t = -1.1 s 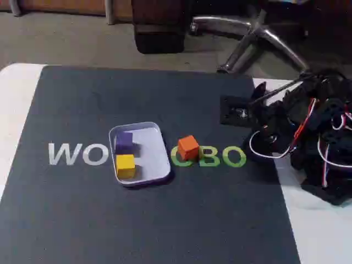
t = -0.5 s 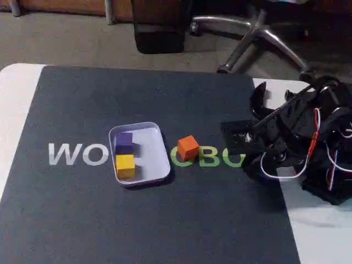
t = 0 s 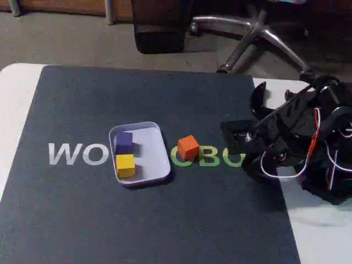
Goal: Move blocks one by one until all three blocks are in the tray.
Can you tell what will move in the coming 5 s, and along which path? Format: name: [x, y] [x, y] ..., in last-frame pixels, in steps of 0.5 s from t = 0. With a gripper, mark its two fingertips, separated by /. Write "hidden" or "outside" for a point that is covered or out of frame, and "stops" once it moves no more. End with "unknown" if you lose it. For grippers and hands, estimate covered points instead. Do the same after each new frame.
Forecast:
orange cube: [188, 148] [188, 148] [188, 148] [188, 148] [188, 148] [188, 148] [188, 148] [188, 148] [187, 147] [185, 146] [178, 147]
gripper: [242, 168]/[243, 169] [240, 154]/[241, 157] [225, 145]/[225, 145] [233, 132]/[233, 132] [230, 130]/[230, 130] [213, 138]/[214, 145] [198, 134]/[201, 148] [191, 130]/[203, 150] [184, 138]/[196, 158] [178, 139]/[189, 159] [176, 141]/[182, 153]

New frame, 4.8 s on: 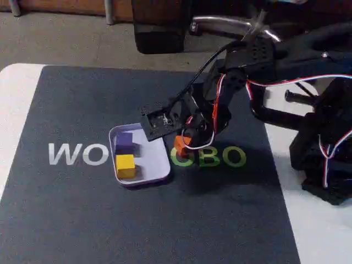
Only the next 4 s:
orange cube: [184, 146] [170, 149] [160, 152] [153, 155] stops
gripper: [177, 139]/[182, 150] [166, 142]/[170, 155] [148, 141]/[150, 154] [147, 137]/[150, 164] [158, 125]/[162, 155] [221, 130]/[221, 130] [245, 164]/[245, 164] [256, 195]/[256, 195] [254, 195]/[260, 202]

